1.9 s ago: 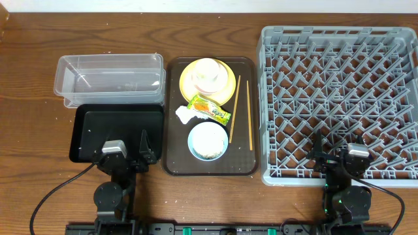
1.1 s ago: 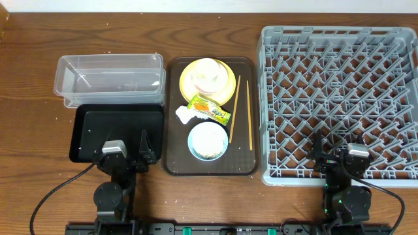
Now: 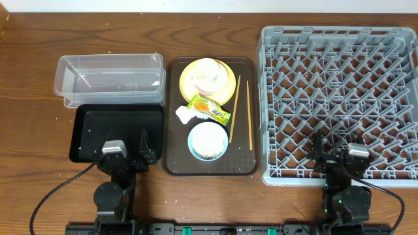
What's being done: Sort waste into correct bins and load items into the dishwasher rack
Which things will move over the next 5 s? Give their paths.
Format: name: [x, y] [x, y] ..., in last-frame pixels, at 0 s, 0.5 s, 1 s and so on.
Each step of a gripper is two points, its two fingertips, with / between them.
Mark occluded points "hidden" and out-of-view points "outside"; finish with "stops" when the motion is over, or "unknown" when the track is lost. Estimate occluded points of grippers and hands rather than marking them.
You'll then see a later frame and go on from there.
robot's left gripper: [111, 136]/[144, 132] [111, 136]/[144, 132] [110, 137]/[143, 131] [115, 139]/[148, 135] [110, 134]/[147, 130] [143, 118]/[164, 115] [168, 135]/[171, 135] [202, 133]/[216, 135] [217, 143]/[231, 146] [221, 145]/[234, 148] [214, 144]/[225, 146]

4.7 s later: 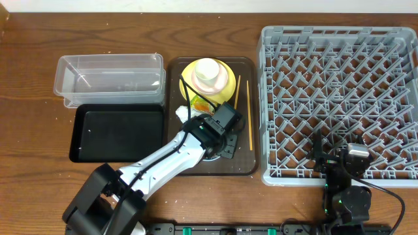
light blue bowl: [208, 141] [206, 141] [205, 140] [203, 139] [199, 138] [198, 138] [195, 138] [192, 138] [186, 138] [169, 130] [139, 126]
rice leftovers: [208, 141] hidden hidden hidden hidden hidden hidden hidden hidden hidden [136, 130]
robot's left gripper: [220, 144]/[231, 146] [214, 143]/[224, 146] [219, 136]/[228, 138] [218, 137]/[226, 138] [220, 140]/[225, 141] [212, 142]/[217, 143] [210, 140]/[215, 141] [211, 141]/[212, 141] [204, 142]/[204, 142] [187, 128]/[187, 128] [144, 117]/[145, 116]

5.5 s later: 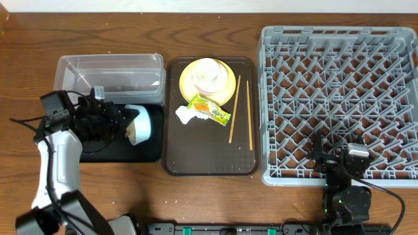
light blue bowl: [138, 124] [137, 120] [137, 117] [136, 114] [132, 114] [134, 117] [151, 126] [168, 134] [183, 141] [185, 144] [188, 146]
robot's left gripper: [138, 113]/[138, 112] [139, 106]/[139, 105] [132, 103]/[132, 103] [125, 103]/[124, 102] [121, 104]/[121, 103] [117, 104]/[117, 104] [141, 115]/[141, 114] [179, 138]/[180, 138] [199, 143]/[200, 143] [208, 149]/[209, 149] [203, 143]/[215, 144]

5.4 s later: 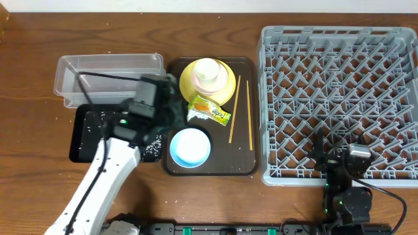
wooden chopstick: [234, 109] [234, 109] [234, 109] [234, 109] [234, 109] [234, 109] [234, 109] [239, 105] [260, 82] [271, 84] [279, 92]
robot's left gripper: [172, 112]/[186, 109] [139, 110]/[163, 99] stops
robot's right gripper: [321, 130]/[359, 136] [313, 132]/[349, 135] [306, 99]/[346, 100] [265, 90]/[268, 90] [243, 102]/[245, 102] [235, 102]/[239, 103] [232, 109]/[235, 109] [237, 112]/[237, 112] [258, 77]/[258, 77] [294, 87]/[294, 87] [291, 97]/[291, 97]

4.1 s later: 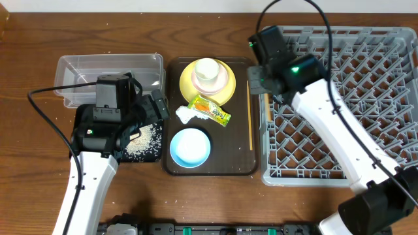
wooden chopstick: [264, 77] [272, 85] [281, 94] [288, 101] [291, 104] stops
robot's right gripper: [268, 79]/[268, 79] [295, 90]/[295, 90] [290, 98]/[290, 98] [285, 98]/[289, 98] [281, 100]/[291, 99] [252, 86]/[259, 85] [234, 102]/[244, 101] [240, 113]/[249, 112] [240, 112]/[249, 112] [242, 111]/[252, 111] [241, 112]/[252, 112]

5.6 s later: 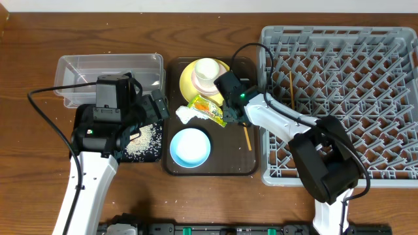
wooden chopstick: [243, 116] [240, 117] [240, 117] [280, 92] [291, 96] [292, 103] [287, 101] [287, 100] [285, 102] stops
robot's right gripper: [234, 114]/[243, 114] [236, 114]/[240, 114] [241, 113]/[241, 113] [281, 84]/[281, 84] [298, 97]/[298, 97] [291, 103]/[291, 103] [288, 99]/[288, 99] [287, 96]/[287, 96] [286, 98]/[286, 98] [284, 98]/[290, 98] [250, 82]/[259, 80]

